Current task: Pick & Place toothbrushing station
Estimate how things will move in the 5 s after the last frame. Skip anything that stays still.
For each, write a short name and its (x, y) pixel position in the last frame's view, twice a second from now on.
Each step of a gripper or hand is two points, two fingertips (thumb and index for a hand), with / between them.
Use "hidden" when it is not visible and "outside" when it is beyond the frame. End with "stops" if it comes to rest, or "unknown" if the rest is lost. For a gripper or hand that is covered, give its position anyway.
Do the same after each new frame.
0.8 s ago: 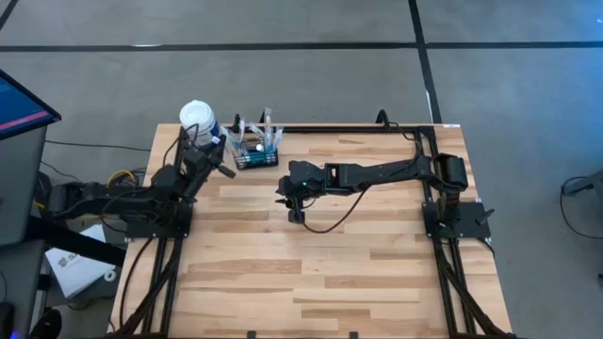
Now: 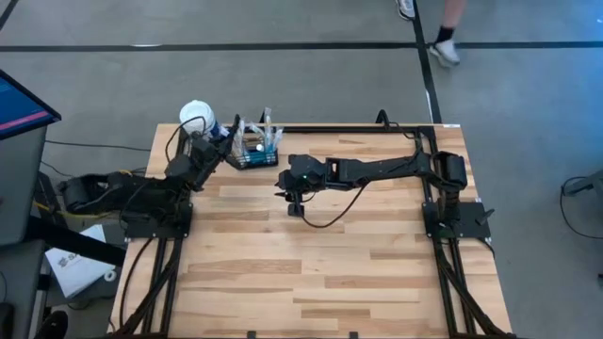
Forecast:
small toothpaste tube: (224, 133) (228, 135) (232, 139) (240, 146) (245, 150) (252, 155) stops
passerby's hand: outside outside (551, 62)/(544, 71) (536, 102)/(541, 113) (551, 207)/(559, 224) outside outside outside outside outside outside
robot's left gripper: (233, 128)/(234, 129) (238, 132)/(238, 132) (240, 136)/(240, 136) (241, 140)/(241, 140) (241, 143)/(241, 143) (239, 140)/(243, 143) (235, 136)/(244, 141) (229, 131)/(239, 139) (234, 148)/(240, 159) (242, 176)/(243, 187) (227, 186)/(226, 198)
robot's right gripper: (276, 194)/(276, 186) (277, 194)/(277, 186) (278, 194)/(278, 187) (278, 194)/(278, 187) (278, 195)/(278, 187) (278, 195)/(278, 187) (278, 193)/(278, 186) (280, 188)/(280, 181) (312, 185)/(312, 181) (355, 194)/(355, 190) (388, 209)/(387, 205)

